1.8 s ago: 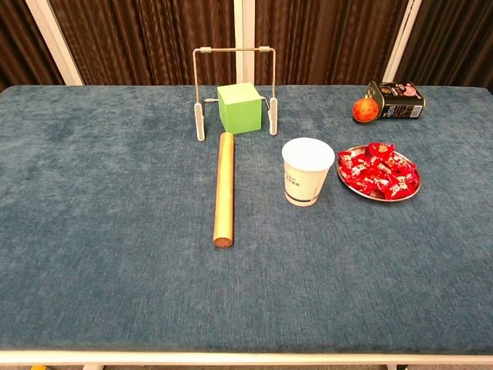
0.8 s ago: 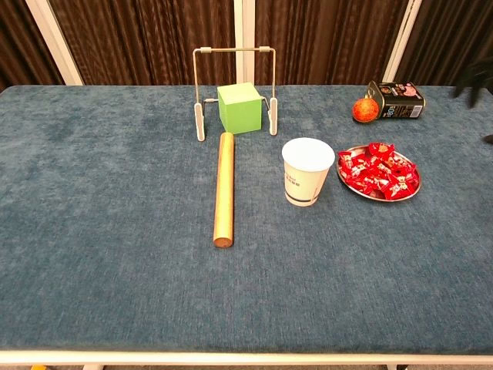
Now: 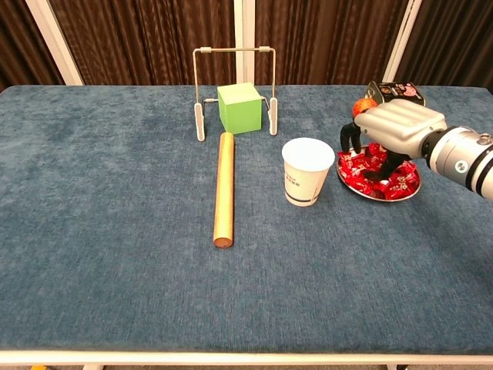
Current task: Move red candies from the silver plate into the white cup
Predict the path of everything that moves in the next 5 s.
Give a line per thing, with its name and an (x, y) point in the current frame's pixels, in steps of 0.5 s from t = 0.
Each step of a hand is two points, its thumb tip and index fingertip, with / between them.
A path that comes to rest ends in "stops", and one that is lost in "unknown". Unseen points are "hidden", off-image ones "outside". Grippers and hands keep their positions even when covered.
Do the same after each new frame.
red wrapped candy: (358, 170) (359, 172) (362, 142) (326, 137) hidden hidden hidden hidden hidden hidden hidden
red wrapped candy: (360, 183) (360, 183) (360, 183) (360, 183) (360, 183) (360, 183) (359, 183) (357, 182) (357, 179) (354, 130) (318, 137)
five-fingered robot hand: (364, 175)/(345, 151) (364, 179)/(352, 164) (363, 150)/(359, 134) (326, 146)/(322, 131) (336, 127)/(316, 94) (379, 144)/(355, 116) (375, 171)/(353, 147) (364, 188)/(347, 167) (362, 185)/(353, 170) (359, 138)/(351, 121) (324, 144)/(314, 129)

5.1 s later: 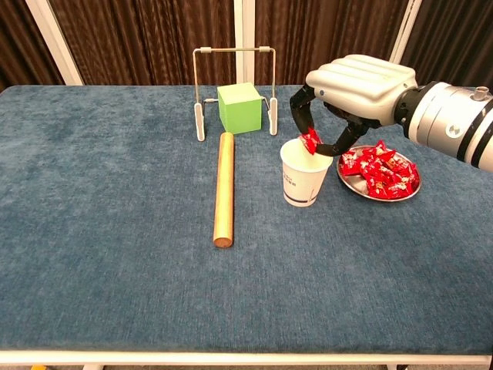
red wrapped candy: (395, 178) (395, 178) (395, 178) (394, 177) (391, 174) (392, 163) (390, 146) (376, 115) (323, 122) (307, 142) (301, 159)
red wrapped candy: (374, 173) (374, 173) (374, 173) (372, 174) (369, 175) (365, 173) (363, 173) stops
red wrapped candy: (377, 187) (377, 187) (377, 187) (374, 186) (370, 186) (369, 186) stops
five-fingered robot hand: (315, 148)/(305, 133) (336, 153)/(313, 126) (408, 165)/(386, 137) (411, 176)/(389, 150) (393, 182)/(374, 160) (386, 173)/(374, 161) (378, 157)/(373, 151) (362, 128)/(356, 123) (310, 134)/(302, 127) (298, 144)/(284, 136) (302, 141)/(283, 125)

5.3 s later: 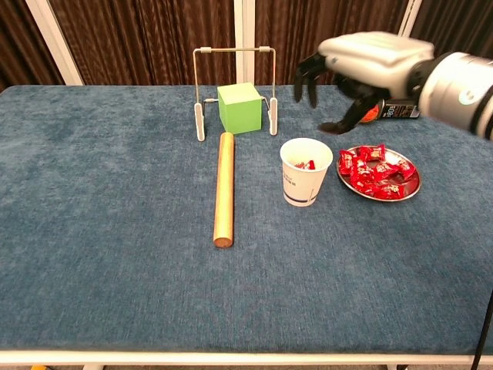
red wrapped candy: (362, 177) (362, 177) (362, 177) (365, 163) (361, 141) (330, 113) (309, 133) (303, 148) (301, 158) stops
red wrapped candy: (366, 186) (366, 186) (366, 186) (367, 175) (361, 157) (330, 131) (311, 153) (307, 164) stops
five-fingered robot hand: (320, 127)/(297, 101) (377, 161)/(360, 140) (374, 179)/(359, 160) (372, 168)/(360, 152) (363, 147)/(354, 134) (334, 121)/(324, 106) (313, 140)/(303, 127) (317, 138)/(302, 119) (357, 131)/(336, 102) (384, 148)/(366, 125) (363, 164)/(348, 147)

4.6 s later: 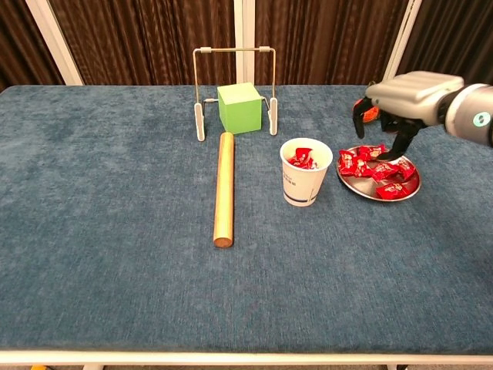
red wrapped candy: (346, 162) (346, 162) (348, 163) (347, 145) (325, 133) (306, 148) (303, 161) stops
red wrapped candy: (360, 166) (360, 166) (362, 168) (362, 168) (362, 168) (362, 168) (362, 168) (362, 168) (359, 168) (359, 163) (335, 131)
five-fingered robot hand: (377, 157)/(360, 138) (359, 166)/(344, 149) (352, 171)/(341, 157) (349, 153)/(340, 140) (327, 142)/(318, 128) (312, 147)/(291, 122) (355, 148)/(333, 124) (377, 165)/(362, 146) (368, 177)/(354, 159) (363, 171)/(352, 158) (339, 138)/(328, 124)

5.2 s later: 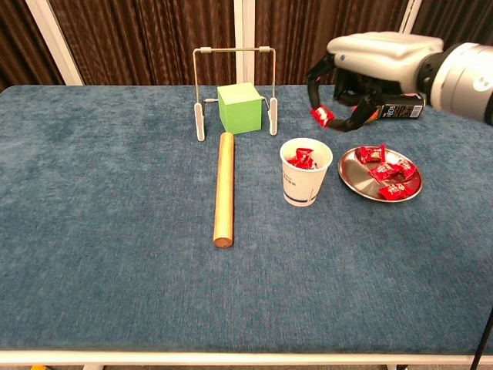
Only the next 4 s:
red wrapped candy: (322, 116) (294, 160) stops
red wrapped candy: (395, 192) (395, 192) (395, 192) (395, 192) (391, 188) (371, 162) (320, 134) (307, 158) (307, 158)
five-fingered robot hand: (327, 123)/(316, 107) (309, 156)/(287, 139) (375, 148)/(357, 128) (396, 185)/(381, 171) (399, 192)/(385, 179) (378, 164)/(369, 152) (324, 137)/(313, 122) (331, 140)/(312, 119) (427, 100)/(410, 73)

